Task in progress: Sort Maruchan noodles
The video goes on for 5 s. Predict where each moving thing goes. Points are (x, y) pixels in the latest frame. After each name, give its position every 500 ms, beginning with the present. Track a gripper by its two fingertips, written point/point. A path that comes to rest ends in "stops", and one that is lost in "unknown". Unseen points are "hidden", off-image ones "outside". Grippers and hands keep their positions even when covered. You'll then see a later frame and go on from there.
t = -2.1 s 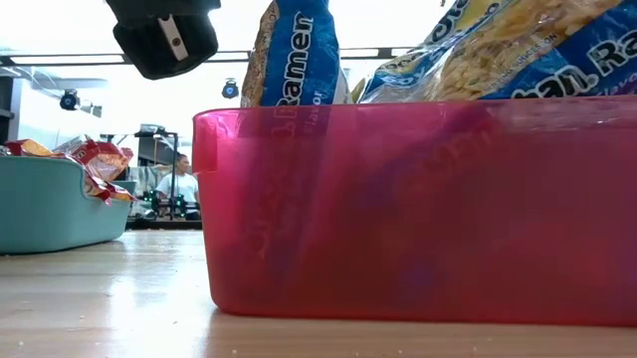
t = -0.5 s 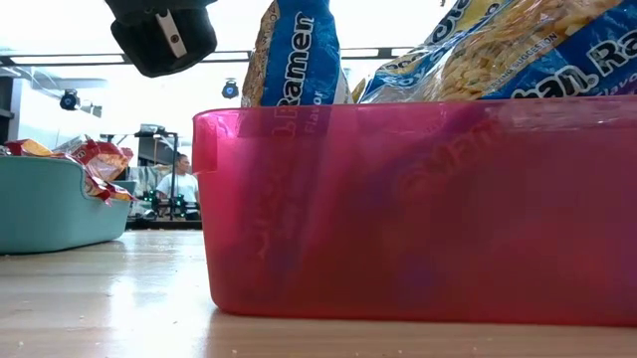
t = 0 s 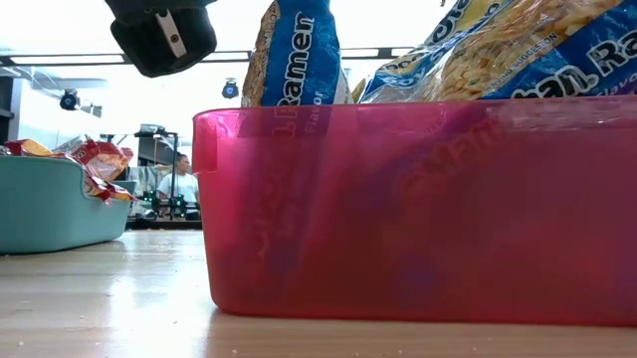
blue Maruchan ramen packet: (508, 65) (508, 65) (505, 63) (481, 49) (425, 19) (420, 52) (415, 88) (413, 108) stops
robot's left gripper: outside outside outside outside outside outside outside (262, 6)/outside outside outside outside
robot's right gripper: outside outside outside/(505, 34) outside outside (356, 0)/(356, 0) (375, 85)/(375, 85) (383, 141)/(383, 141) (380, 83)/(398, 100) (366, 40)/(377, 55) (363, 161)/(364, 161)

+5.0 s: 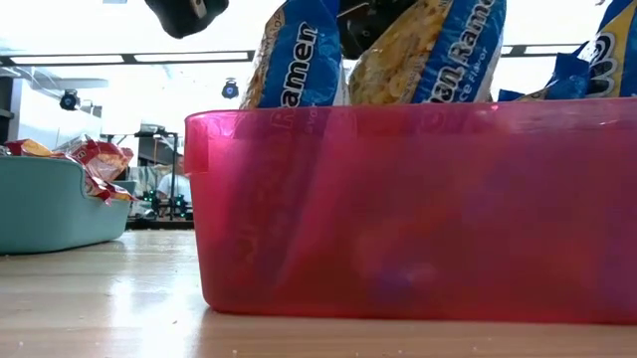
robot's left gripper: outside outside outside outside (147, 27)/(147, 22) (137, 52)/(137, 48) (137, 62)/(137, 58) stops
robot's right gripper: (364, 157)/(364, 157) outside outside (402, 47)/(402, 47) (417, 69)/(417, 69) (432, 96)/(432, 96) (452, 75)/(452, 75) (482, 64)/(482, 64) (488, 82)/(488, 82) (488, 99)/(488, 99) (488, 99)/(488, 99)

